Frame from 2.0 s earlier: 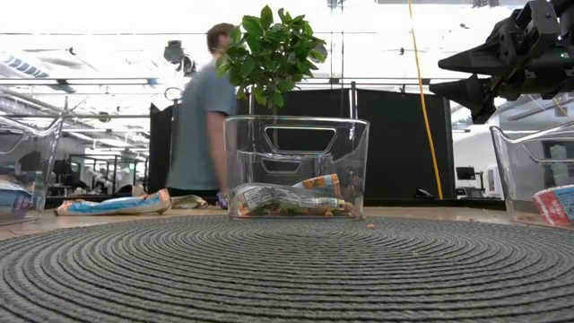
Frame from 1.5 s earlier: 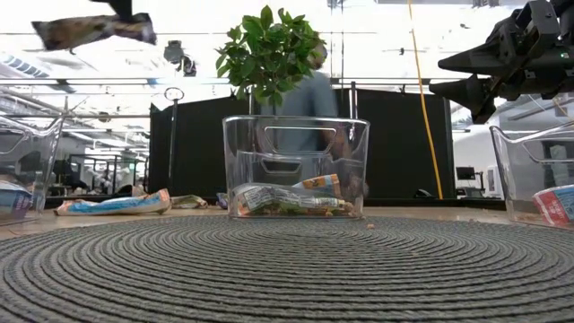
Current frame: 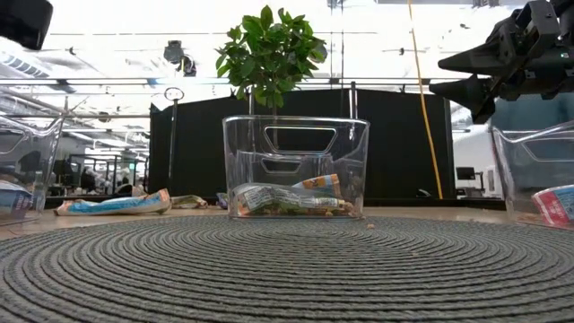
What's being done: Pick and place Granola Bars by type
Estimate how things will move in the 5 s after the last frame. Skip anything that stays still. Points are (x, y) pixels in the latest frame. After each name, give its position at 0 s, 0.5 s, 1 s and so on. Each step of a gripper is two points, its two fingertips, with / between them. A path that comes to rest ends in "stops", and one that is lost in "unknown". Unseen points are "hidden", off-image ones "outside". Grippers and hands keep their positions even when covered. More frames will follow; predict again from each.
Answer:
robot's left gripper: outside outside outside (96, 87)/(96, 57) (203, 65)/(210, 44) (217, 108)/(232, 99) (223, 122)/(239, 118) (199, 123)/(213, 121) (185, 148)/(201, 143) (196, 163)/(212, 158) (214, 180)/(229, 172)

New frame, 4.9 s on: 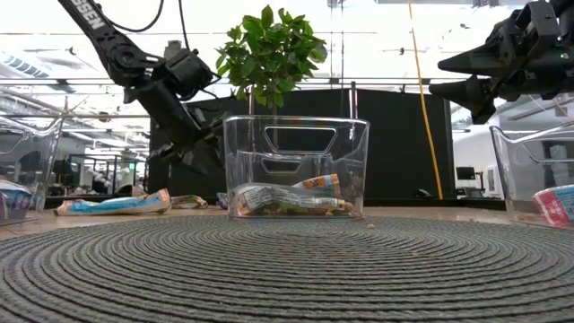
purple granola bar: (244, 201) (244, 201) (244, 201) (244, 201) (244, 201) (244, 201) (242, 198) (239, 194) (208, 143) (177, 92) (157, 37)
robot's left gripper: (211, 176)/(226, 169) (221, 179)/(236, 171) (214, 186)/(236, 174) (218, 190)/(238, 179) (221, 202)/(242, 189) (220, 203)/(241, 191) (228, 199)/(230, 198) (227, 189)/(227, 188) (214, 141)/(214, 141) (179, 89)/(179, 89) (134, 16)/(134, 16)

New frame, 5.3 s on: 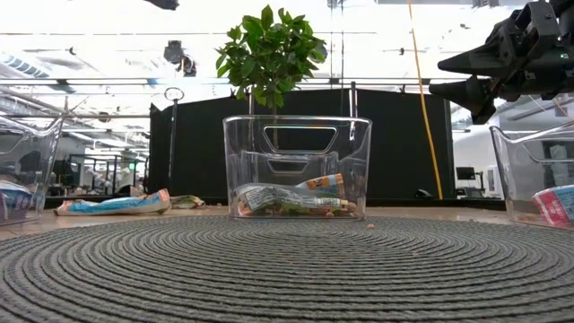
purple granola bar: (154, 1) (70, 7) (11, 61) (2, 100) hidden hidden hidden hidden hidden hidden hidden
robot's left gripper: outside outside outside outside outside outside outside outside (118, 59)/(95, 29) (149, 101)/(135, 92) (152, 161)/(142, 154)

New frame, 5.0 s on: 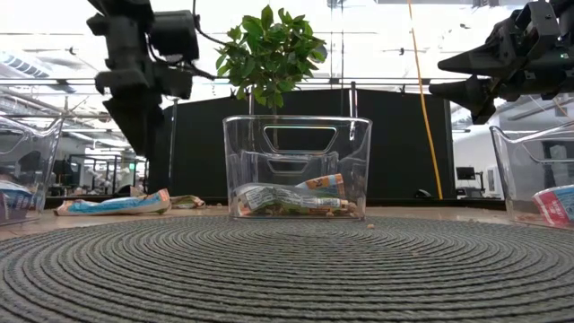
blue and orange granola bar: (115, 205) (115, 205) (115, 205) (117, 202) (121, 197) (141, 165) (171, 113) (202, 61) (260, 89) (289, 136) (291, 161)
robot's left gripper: (152, 161)/(142, 154) (154, 178)/(145, 173) (137, 202)/(127, 200) (133, 211)/(124, 211) (135, 210)/(134, 210) (153, 164)/(153, 163) (193, 74)/(193, 74) (220, 67)/(220, 66) (274, 94)/(274, 93) (301, 137)/(301, 137) (303, 163)/(303, 163)

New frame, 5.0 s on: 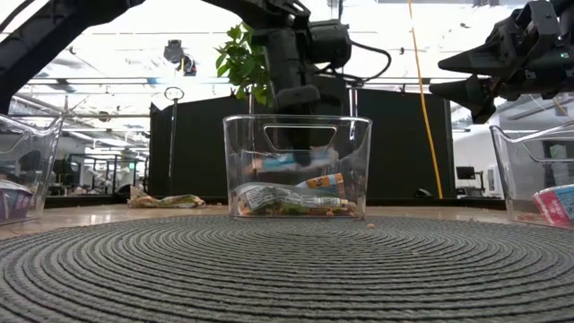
blue and orange granola bar: (291, 161) (291, 175) (291, 188) stops
robot's left gripper: (303, 163)/(303, 163) (297, 191)/(297, 191) (296, 189)/(298, 190) (289, 149)/(292, 145) (249, 133)/(246, 127) (201, 134)/(192, 139) (188, 149)/(179, 165) (184, 174)/(175, 189) (188, 190)/(181, 205) (189, 202)/(182, 213) (188, 206)/(181, 213)

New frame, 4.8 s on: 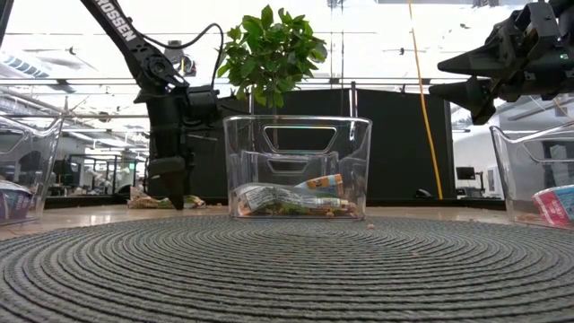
green and tan granola bar: (166, 200) (160, 200) (154, 192) (130, 149) (130, 73) (178, 12) (259, 48) (278, 105) (281, 163) (282, 188) (283, 192)
robot's left gripper: (188, 205)/(181, 214) (184, 210)/(181, 212) (175, 205)/(175, 205) (159, 156)/(159, 157) (154, 84)/(154, 84) outside (290, 46)/(290, 46) (317, 132)/(317, 132) (315, 185)/(315, 185) (314, 164)/(318, 166) (309, 85)/(321, 71)

